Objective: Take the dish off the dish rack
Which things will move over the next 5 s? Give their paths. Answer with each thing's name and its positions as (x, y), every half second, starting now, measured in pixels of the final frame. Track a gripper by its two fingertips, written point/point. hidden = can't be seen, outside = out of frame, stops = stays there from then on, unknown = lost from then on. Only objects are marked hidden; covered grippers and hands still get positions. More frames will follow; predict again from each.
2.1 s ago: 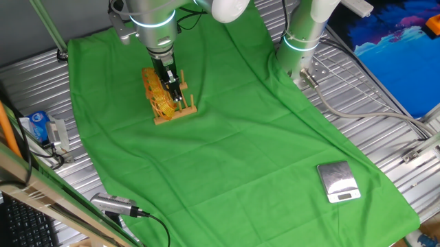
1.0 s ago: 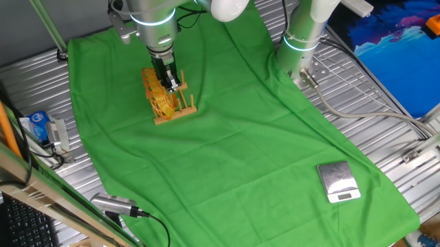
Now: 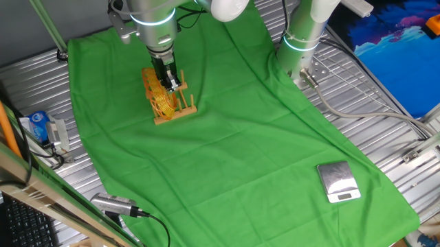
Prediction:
gripper: (170, 91)/(170, 91) (170, 91)/(170, 91) (170, 91)/(170, 91) (170, 91)/(170, 91) (170, 91)/(170, 91) (167, 86)/(167, 86) (157, 84)/(157, 84) (152, 82)/(152, 82) (147, 81)/(147, 81) (145, 78)/(145, 78) (140, 77)/(140, 77)

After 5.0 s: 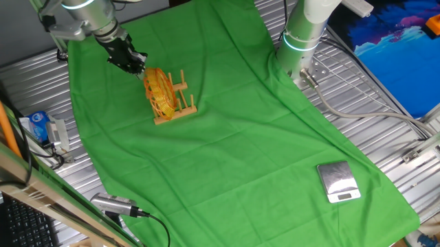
gripper: (140, 77)/(140, 77) (140, 77)/(140, 77) (143, 77)/(137, 77) (146, 77)/(135, 77) (145, 78)/(135, 79) (147, 78)/(136, 79) (152, 79)/(137, 81) (152, 81)/(137, 83) (151, 82)/(141, 84) (153, 82)/(143, 84) (156, 85)/(146, 87)

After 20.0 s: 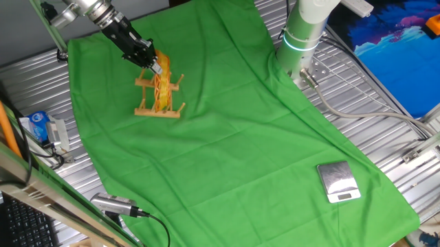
orange woven dish: (162, 80) (162, 78) (164, 77) (165, 80) (166, 84) (168, 87) (168, 89) (167, 89) (167, 91) stops
gripper: (160, 72)/(159, 73) (161, 70)/(160, 70) (162, 69)/(162, 69) (163, 72)/(163, 72) (164, 78)/(163, 78) (168, 82)/(167, 82) (167, 83)/(166, 83) (168, 82)/(167, 82) (167, 83)/(167, 83) (168, 82)/(167, 83) (170, 88)/(169, 88)

